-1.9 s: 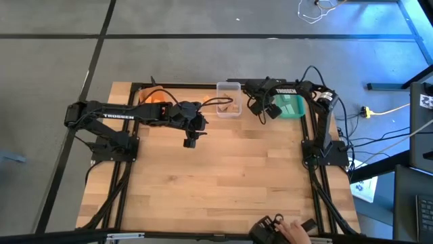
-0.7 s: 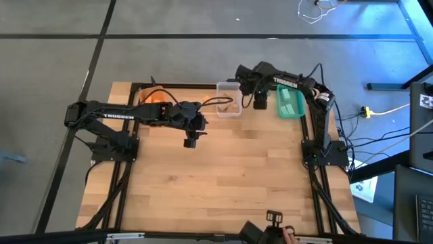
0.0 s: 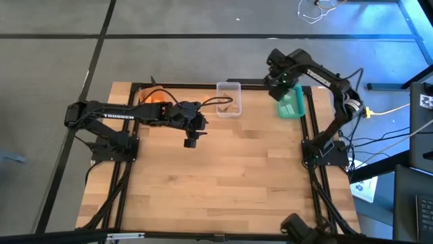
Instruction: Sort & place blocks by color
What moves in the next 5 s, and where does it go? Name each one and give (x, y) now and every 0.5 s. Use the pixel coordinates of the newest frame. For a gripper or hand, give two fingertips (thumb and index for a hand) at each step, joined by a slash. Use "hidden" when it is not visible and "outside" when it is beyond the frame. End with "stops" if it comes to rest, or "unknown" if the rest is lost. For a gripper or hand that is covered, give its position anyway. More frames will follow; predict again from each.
robot's left gripper: (208, 124)/(207, 133) (209, 105)/(211, 114) (209, 104)/(211, 113) (202, 97)/(206, 105) (206, 92)/(210, 97) (206, 95)/(210, 100) (206, 94)/(210, 99) (206, 95)/(210, 100) (206, 100)/(210, 105) (209, 99)/(212, 105) (212, 103)/(213, 108)
robot's right gripper: (283, 92)/(287, 89) (289, 101)/(293, 98) (284, 102)/(291, 98) (279, 92)/(288, 86) (273, 88)/(282, 81) (270, 92)/(278, 84) stops

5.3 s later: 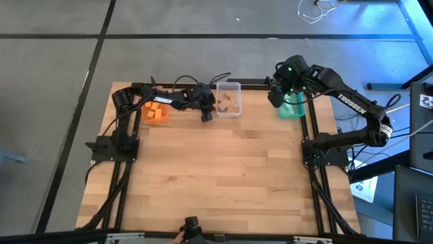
hand on the left: (186, 239)/(184, 231) (189, 237)/(192, 228) (186, 237)/(188, 228) (185, 238)/(188, 229) (185, 239)/(189, 230) (184, 234)/(188, 224) (183, 230)/(187, 218) (183, 229)/(188, 217) stops
robot's right gripper: (269, 94)/(276, 85) (269, 94)/(276, 85) (269, 94)/(276, 85) (264, 106)/(267, 96) stops

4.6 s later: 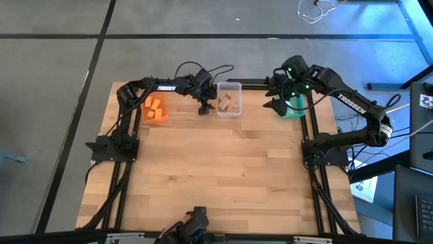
robot's left gripper: (215, 99)/(215, 108) (214, 97)/(214, 105) (216, 99)/(215, 108) (216, 105)/(216, 112) (212, 106)/(212, 110) (206, 98)/(207, 102) (177, 91)/(180, 95) (156, 97)/(160, 100) (153, 97)/(159, 101) (158, 98)/(162, 103) (165, 98)/(168, 104)
robot's right gripper: (263, 106)/(266, 97) (263, 106)/(266, 97) (263, 106)/(266, 97) (263, 106)/(266, 97) (263, 106)/(266, 96) (263, 106)/(266, 96) (262, 111)/(261, 101) (265, 117)/(261, 108) (264, 116)/(260, 106) (262, 114)/(258, 103) (270, 112)/(267, 99)

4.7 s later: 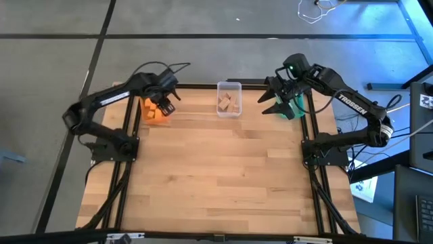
robot's left gripper: (161, 98)/(165, 103) (161, 97)/(164, 104) (144, 103)/(146, 110) (136, 109)/(138, 116) (142, 108)/(144, 115) (159, 110)/(160, 116) (169, 115)/(171, 122) stops
robot's right gripper: (262, 113)/(258, 103) (281, 117)/(277, 103) (294, 129)/(292, 115) (305, 134)/(305, 119) (305, 132)/(305, 117) (284, 126)/(286, 112) (274, 130)/(276, 117) (275, 133)/(275, 120) (277, 141)/(274, 129) stops

